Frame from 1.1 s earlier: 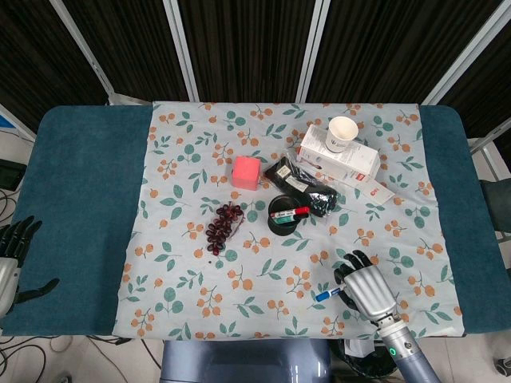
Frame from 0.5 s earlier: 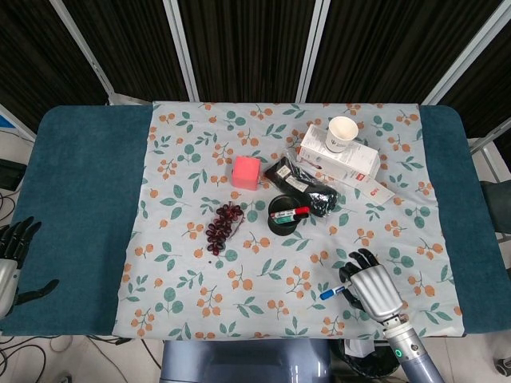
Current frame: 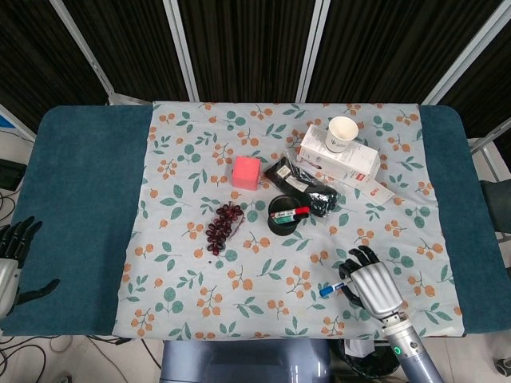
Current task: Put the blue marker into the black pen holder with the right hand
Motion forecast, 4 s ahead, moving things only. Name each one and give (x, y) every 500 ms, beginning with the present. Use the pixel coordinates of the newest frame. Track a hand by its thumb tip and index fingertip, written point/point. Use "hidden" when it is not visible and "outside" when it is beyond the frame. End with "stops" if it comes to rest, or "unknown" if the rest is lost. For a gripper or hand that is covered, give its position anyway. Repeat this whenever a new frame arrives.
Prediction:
blue marker: (339, 285) (319, 257) (288, 227) (269, 219) (273, 207) (280, 205) stops
right robot hand: (343, 286)/(343, 277) (318, 261)/(321, 253) (284, 235)/(290, 225) (266, 223)/(273, 215) (270, 212)/(277, 203) (278, 213)/(283, 200) (286, 216)/(293, 193) (299, 222)/(314, 180) (311, 227)/(333, 180)

